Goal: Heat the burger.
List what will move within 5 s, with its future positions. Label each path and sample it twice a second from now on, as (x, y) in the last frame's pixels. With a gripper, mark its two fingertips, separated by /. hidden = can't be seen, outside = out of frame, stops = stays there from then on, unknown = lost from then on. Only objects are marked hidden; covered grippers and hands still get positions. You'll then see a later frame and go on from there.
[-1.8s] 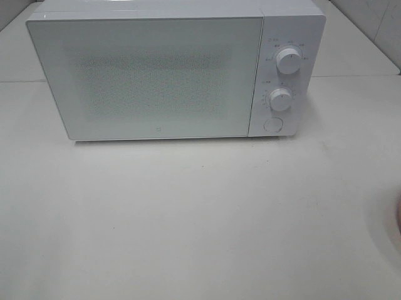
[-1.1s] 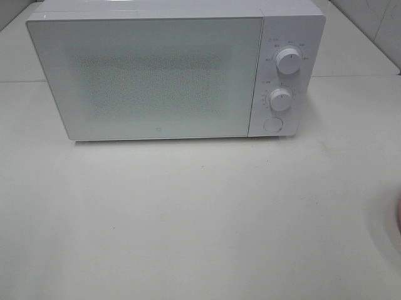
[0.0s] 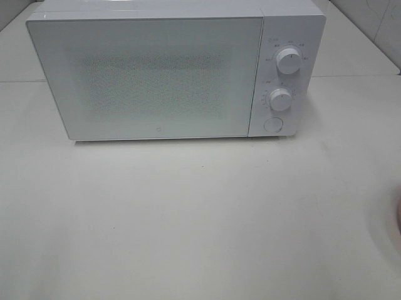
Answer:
black robot gripper: outside outside outside (378, 69)/(382, 67) (337, 92)/(341, 90) (296, 115)/(300, 113) (279, 129)/(282, 128) (282, 131)/(284, 129) (280, 135)/(280, 132) (284, 139)/(284, 136) (288, 143)/(288, 140)

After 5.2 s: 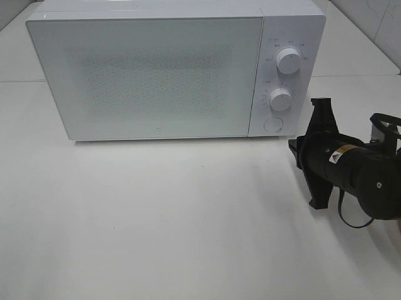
white microwave door: (150, 80) (150, 80) (150, 80) (150, 80) (150, 80) (150, 80) (149, 85) (135, 113) (114, 134) (102, 142) (102, 142)
black robot gripper: (290, 145)/(289, 141) (282, 133)/(281, 129) (275, 128)/(274, 124) (271, 126)/(270, 123) (270, 126)/(269, 122) (270, 125)/(270, 121) (269, 126)/(268, 122) (268, 126)/(268, 122) (269, 125)/(269, 121) (272, 126)/(272, 122) (282, 132)/(281, 128)

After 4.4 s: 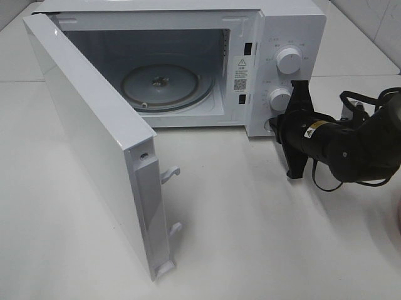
black robot gripper: (271, 124)/(270, 121) (279, 131)/(279, 127) (291, 133)/(291, 129) (310, 154)/(313, 147) (330, 176)/(335, 165) (353, 197)/(366, 186) (342, 211)/(378, 201) (374, 209)/(400, 199) (394, 195)/(400, 190) (382, 221)/(400, 214) (372, 236)/(400, 225)

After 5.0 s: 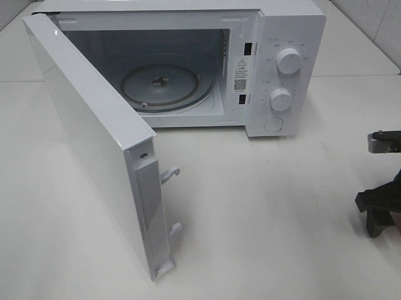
black robot gripper: (372, 236)/(400, 225) (376, 236)/(400, 226) (377, 236)/(400, 226) (397, 238)/(400, 234) (400, 235)/(400, 231) (400, 239)/(400, 236) (399, 241)/(400, 237) (400, 229)/(400, 225) (400, 223)/(400, 219) (400, 225)/(400, 221) (399, 230)/(400, 226)

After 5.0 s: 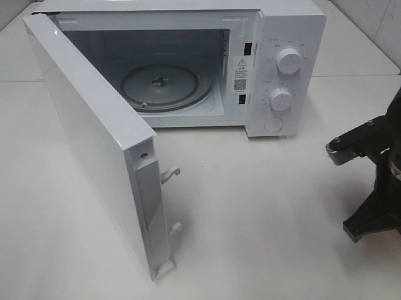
pink plate: hidden hidden hidden hidden hidden (400, 211) (380, 195) (359, 178) (335, 165) (312, 161) (280, 160)
burger: hidden hidden hidden hidden hidden hidden hidden (360, 143) (340, 134) (314, 132) (280, 129)
black robot gripper: (399, 230)/(400, 226) (392, 232)/(396, 227) (387, 233)/(392, 228) (384, 233)/(388, 228) (381, 234)/(385, 228) (377, 234)/(381, 227) (364, 221)/(366, 214) (350, 208)/(352, 201) (341, 196)/(341, 188) (329, 190)/(329, 183) (308, 185)/(307, 177)

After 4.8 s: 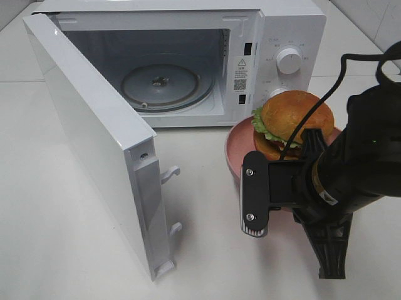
pink plate: (291, 159) (264, 160) (241, 162) (239, 160) (233, 148) (229, 139) (222, 129) (203, 120) (182, 117) (173, 110) (169, 102)
burger: (294, 129) (260, 129) (233, 131) (228, 130) (223, 117) (219, 109) (213, 98) (196, 88) (175, 87) (168, 82) (165, 77)
black robot gripper: (315, 186)/(315, 178) (296, 183)/(296, 175) (282, 181)/(281, 173) (282, 175)/(281, 168) (278, 161)/(277, 154) (275, 152)/(273, 144) (268, 142)/(267, 134) (248, 131)/(246, 124) (222, 128)/(221, 121) (208, 121)/(207, 114) (198, 114)/(196, 107)

